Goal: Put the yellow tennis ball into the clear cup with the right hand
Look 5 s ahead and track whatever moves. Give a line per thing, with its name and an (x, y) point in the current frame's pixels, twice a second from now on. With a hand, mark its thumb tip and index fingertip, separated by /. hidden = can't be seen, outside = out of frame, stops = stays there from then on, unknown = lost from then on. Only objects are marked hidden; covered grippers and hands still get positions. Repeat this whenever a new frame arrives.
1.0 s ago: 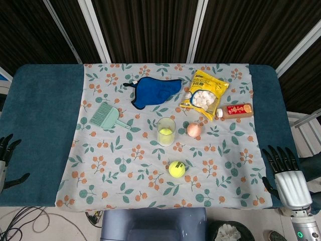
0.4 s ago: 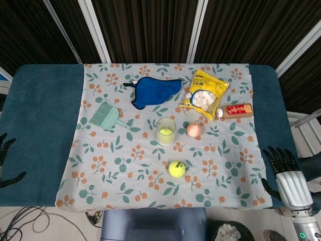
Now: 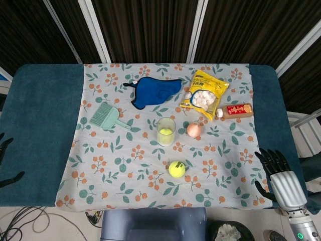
yellow tennis ball: (177, 169) (177, 169) (177, 169) (177, 169) (177, 170) (178, 171) (178, 168) (191, 146) (177, 132) (162, 125) (165, 129)
left robot hand: (24, 172)/(13, 138) (23, 172)/(11, 138) (23, 171)/(10, 137) (22, 170)/(9, 137) (21, 170)/(8, 136) (20, 170)/(6, 136) (19, 170)/(4, 137) (20, 171)/(6, 137) (19, 170)/(5, 137) (18, 170)/(3, 137) (16, 170)/(1, 137)
right robot hand: (256, 181)/(255, 152) (230, 181)/(220, 153) (199, 184)/(185, 159) (184, 183)/(168, 160) (179, 182)/(164, 161) (178, 180)/(165, 161) (177, 177)/(169, 163) (189, 155)/(182, 140) (175, 141)/(168, 126) (160, 133)/(154, 119) (161, 130)/(155, 117)

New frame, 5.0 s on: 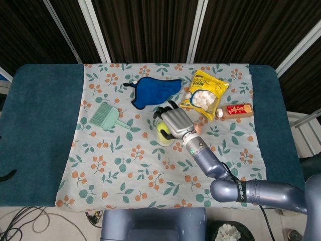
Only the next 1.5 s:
left robot hand: (16, 170)/(1, 137) (15, 170)/(0, 137) (24, 172)/(13, 138) (26, 173)/(15, 139)
right robot hand: (161, 131)/(154, 118) (167, 127)/(157, 106) (212, 127)/(207, 100) (249, 160)/(247, 133)

